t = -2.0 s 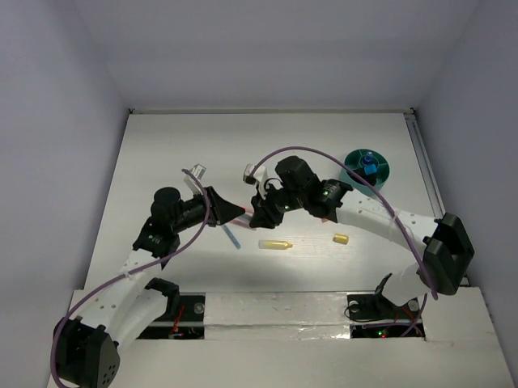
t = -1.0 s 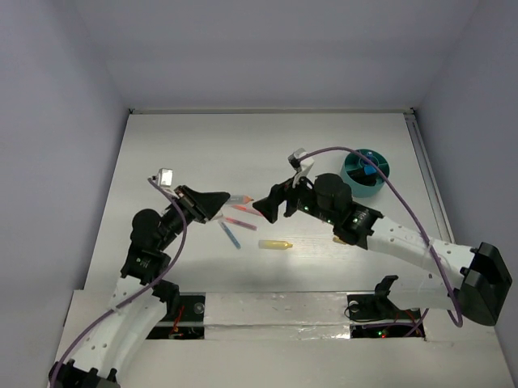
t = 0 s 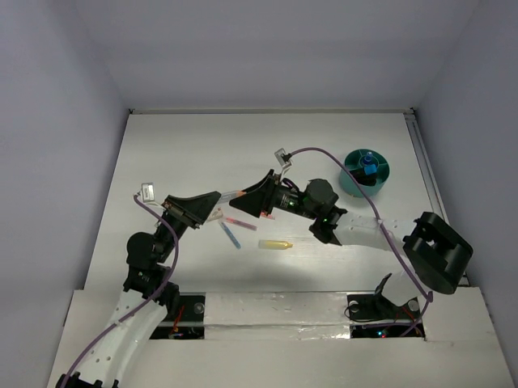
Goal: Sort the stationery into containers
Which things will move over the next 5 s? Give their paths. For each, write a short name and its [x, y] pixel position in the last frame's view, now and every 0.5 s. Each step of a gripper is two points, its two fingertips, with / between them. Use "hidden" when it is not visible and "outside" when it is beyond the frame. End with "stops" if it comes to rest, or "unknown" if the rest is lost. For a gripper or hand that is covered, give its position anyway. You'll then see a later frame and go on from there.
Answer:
orange-tipped grey highlighter: [229, 196] [229, 198] [231, 200] [241, 208] [250, 216] [250, 221] [246, 221] [243, 219] [240, 214] [235, 206] [228, 198]
robot's left gripper: [217, 191]/[218, 192] [217, 194]/[218, 194] [217, 196]/[218, 196] [224, 201]/[227, 202] [232, 217]/[238, 224] [240, 229]/[243, 235] [242, 230]/[245, 236] [243, 232]/[244, 233] [241, 227]/[242, 228] [235, 209]/[236, 210] [230, 209]/[232, 210]
robot's right gripper: [229, 200]/[232, 195] [227, 199]/[227, 196] [225, 197]/[226, 195] [224, 197]/[225, 196] [252, 213]/[253, 212] [257, 225]/[257, 224] [247, 221]/[246, 220] [240, 226]/[239, 225] [241, 223]/[242, 214] [293, 190]/[293, 190] [319, 213]/[336, 217]

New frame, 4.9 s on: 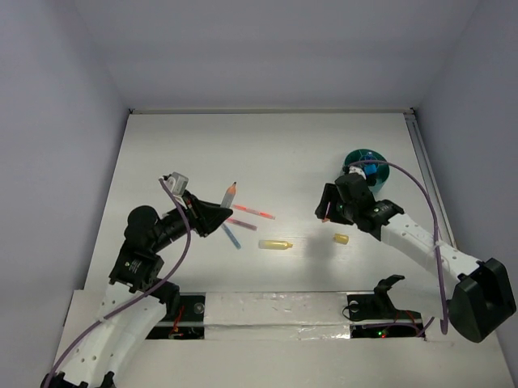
orange-tipped grey highlighter: [228, 197] [230, 202] [231, 206] [231, 206] [231, 205] [231, 205] [231, 205] [235, 202] [253, 191] [248, 177] [248, 179]
orange cap: [328, 216] [328, 216] [328, 216] [326, 215] [324, 214] [322, 213] [320, 214] [296, 183] [280, 150] [279, 146] [261, 156]
robot's left gripper: [229, 208]/[231, 209] [231, 214]/[233, 216] [232, 217]/[234, 218] [232, 217]/[234, 218] [232, 216]/[233, 218] [232, 216]/[234, 217] [232, 216]/[234, 217] [235, 214]/[237, 215] [252, 201]/[253, 202] [251, 186]/[251, 187] [250, 189]/[250, 190]
robot's right gripper: [317, 211]/[333, 214] [323, 213]/[339, 223] [324, 208]/[336, 219] [327, 209]/[333, 216] [326, 207]/[329, 211] [322, 204]/[329, 211] [321, 208]/[324, 210] [301, 182]/[304, 184] [280, 143]/[281, 142] [280, 139]/[281, 138] [262, 148]/[263, 148]

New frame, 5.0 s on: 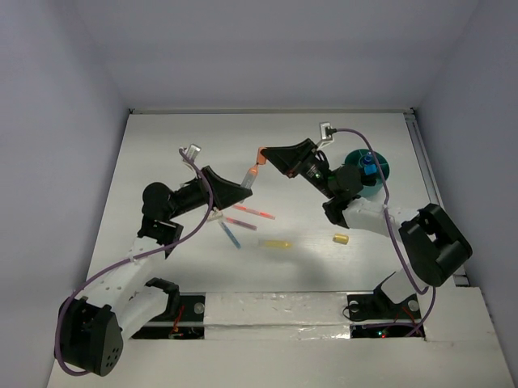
orange cap: [261, 156] [261, 154] [260, 153] [260, 153] [258, 154] [256, 156] [253, 157] [251, 159] [249, 162] stops
robot's right gripper: [262, 148]/[263, 148] [263, 145]/[263, 144] [261, 145]/[261, 145] [260, 146]/[260, 145] [260, 146]/[260, 146] [257, 149]/[257, 148] [255, 150]/[255, 149] [251, 154]/[251, 154] [249, 159]/[249, 159] stops

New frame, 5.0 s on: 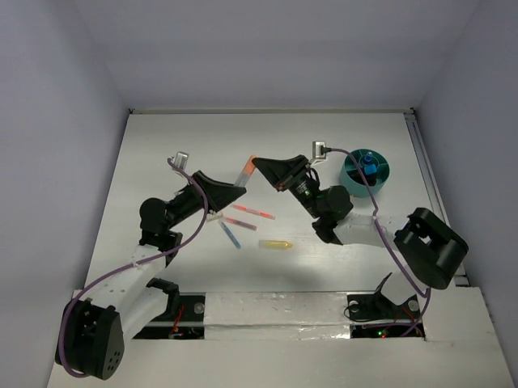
orange-tipped grey highlighter: [242, 180] [245, 177] [244, 175] [246, 175] [257, 188] [349, 166] hidden hidden hidden hidden hidden
orange cap: [250, 164] [255, 162] [253, 160] [256, 159] [264, 171] [364, 153] hidden hidden hidden hidden hidden
robot's left gripper: [243, 186]/[244, 187] [246, 184]/[246, 186] [246, 183]/[246, 184] [248, 183]/[248, 184] [234, 190]/[244, 199] [212, 193]/[234, 202] [214, 200]/[236, 213] [215, 202]/[236, 217] [215, 202]/[236, 217] [215, 201]/[236, 215] [218, 202]/[238, 212]
robot's right gripper: [251, 161]/[251, 161] [255, 161]/[255, 160] [251, 160]/[252, 159] [255, 160]/[255, 158] [269, 161]/[271, 160] [364, 137]/[369, 139] [418, 141]/[422, 145] [402, 147]/[406, 150] [391, 153]/[401, 160] [382, 149]/[385, 151] [290, 226]/[290, 226]

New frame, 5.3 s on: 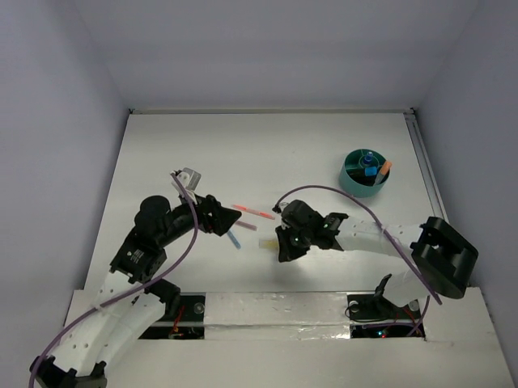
yellow highlighter: [275, 244] [275, 244] [275, 244] [276, 244] [278, 244] hidden hidden hidden [278, 217] stops
robot's left gripper: [221, 203]/[240, 212] [226, 206]/[244, 213] [249, 223]/[266, 232] [267, 237]/[281, 256] [269, 235]/[281, 253] [274, 241]/[277, 245] [285, 226]/[289, 230] [281, 221]/[285, 224] [277, 218]/[281, 221] [279, 218]/[283, 221] [282, 220]/[286, 223]
robot's right gripper: [279, 259]/[279, 259] [277, 256]/[277, 256] [296, 229]/[299, 228] [335, 210]/[339, 209] [335, 218]/[338, 218] [336, 219]/[339, 218] [322, 220]/[339, 218] [294, 218]/[313, 214] [279, 216]/[293, 213] [278, 213]/[289, 211] [280, 211]/[283, 210]

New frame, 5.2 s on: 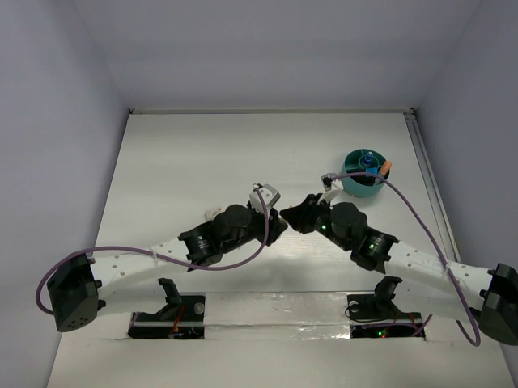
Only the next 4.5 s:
yellow highlighter: [282, 218] [282, 215] [282, 211] [278, 214] [270, 210] [262, 205] [256, 210] [249, 217] [251, 223] [250, 224]
robot's left gripper: [282, 220]/[286, 223] [272, 218]/[285, 229] [275, 218]/[283, 228] [281, 223]/[285, 231] [282, 227]/[283, 229] [266, 216]/[268, 217] [261, 221]/[263, 223] [254, 226]/[256, 229] [257, 234]/[259, 236] [256, 234]/[258, 237]
robot's right gripper: [281, 210]/[283, 210] [291, 195]/[293, 194] [278, 203]/[278, 201] [273, 206]/[273, 205] [272, 207]/[272, 206] [285, 196]/[292, 191] [324, 228]/[327, 229] [335, 236]/[350, 251] [337, 229]/[346, 243] [342, 231]/[349, 242]

